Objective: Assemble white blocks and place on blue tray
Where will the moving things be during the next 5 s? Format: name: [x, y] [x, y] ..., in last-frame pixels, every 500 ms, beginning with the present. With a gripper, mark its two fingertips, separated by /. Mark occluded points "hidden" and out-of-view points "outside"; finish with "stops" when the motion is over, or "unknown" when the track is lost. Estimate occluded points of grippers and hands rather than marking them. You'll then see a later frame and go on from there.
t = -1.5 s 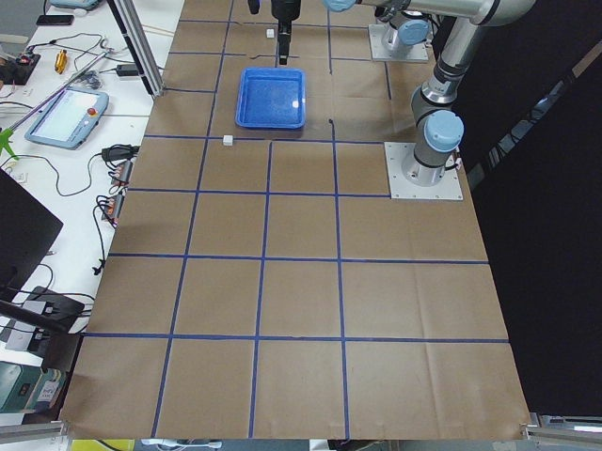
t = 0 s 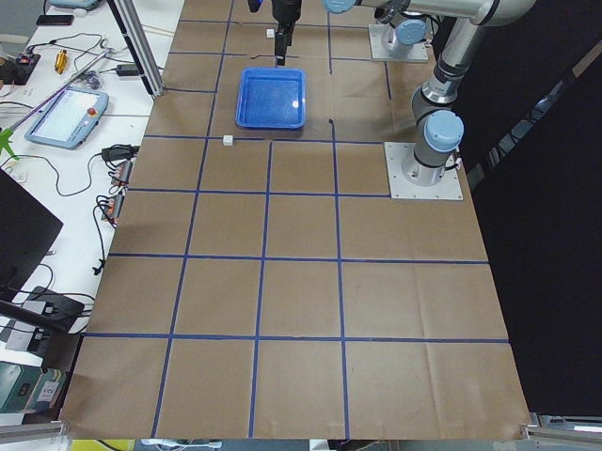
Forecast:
white block: [228, 140] [228, 140] [228, 140] [228, 140] [228, 140] [228, 140] [228, 140] [228, 140] [228, 140] [228, 140] [234, 125]
robot's left gripper: [281, 66]/[288, 48] [272, 72]/[292, 59] [262, 78]/[288, 73] [260, 88]/[287, 88] [242, 110]/[267, 109] [223, 127]/[248, 127] [212, 137]/[236, 138] [214, 140]/[237, 141] [218, 142]/[240, 142] [224, 143]/[237, 143] [224, 139]/[233, 139]
robot's right gripper: outside outside outside outside outside [281, 0]/[262, 2] [279, 17]/[261, 16] [279, 27]/[261, 27] [283, 33]/[265, 33] stops

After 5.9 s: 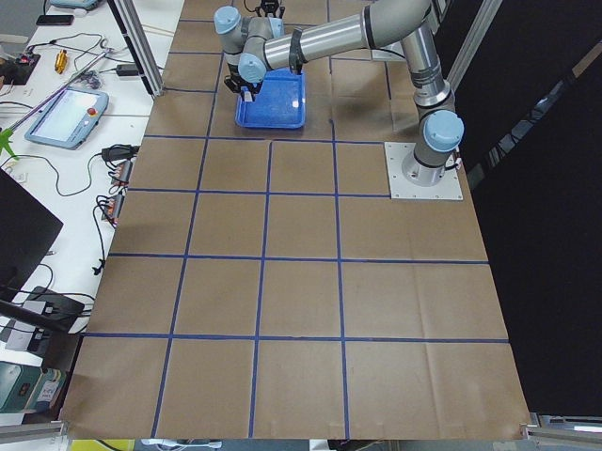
white block: [247, 96] [257, 98] [266, 101] [273, 102] stops
white block: hidden hidden hidden [264, 12] hidden hidden [272, 57] [272, 67] [272, 82] [273, 87] [273, 91]
robot's left gripper: [245, 101]/[254, 102] [265, 103]/[273, 104] [268, 105]/[276, 105] [264, 103]/[282, 104] [259, 90]/[281, 90] [262, 67]/[287, 64] [273, 50]/[299, 45] [270, 50]/[291, 39] [275, 52]/[281, 35] stops
robot's right gripper: [276, 33]/[269, 34] [271, 25]/[264, 24] [270, 15]/[263, 14] [271, 15]/[264, 14] [274, 20]/[267, 21] [277, 34]/[269, 35] [277, 51]/[269, 51] [278, 72]/[270, 72] [278, 83]/[270, 83] [279, 90]/[271, 90] [280, 94]/[272, 93]

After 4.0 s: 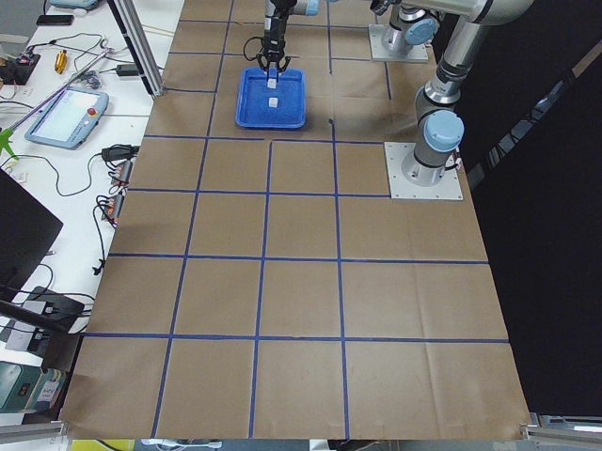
white block: [272, 83] [273, 87] [273, 91] [274, 94] stops
robot's right gripper: [278, 84]/[270, 83] [279, 91]/[271, 90] [280, 94]/[272, 93] [280, 95]/[272, 94] [280, 95]/[272, 94] [280, 96]/[272, 95] [280, 97]/[272, 96] [280, 97]/[272, 97] [281, 98]/[272, 97] [286, 96]/[265, 95] [285, 96]/[265, 94]

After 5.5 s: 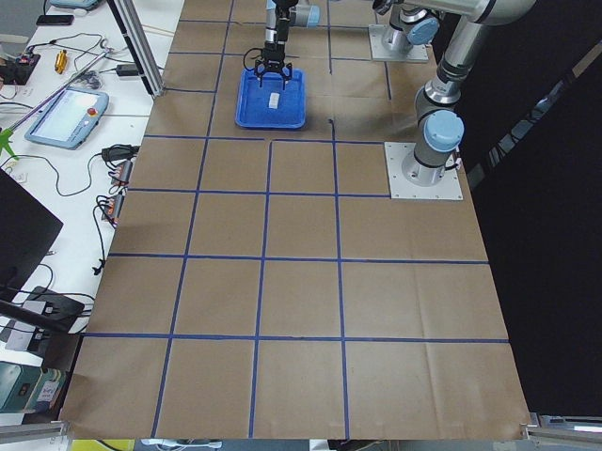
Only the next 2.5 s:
robot's right gripper: [284, 91]/[263, 89] [284, 75]/[264, 73] [288, 44]/[269, 41] [288, 20]/[274, 11] [288, 0]/outside outside

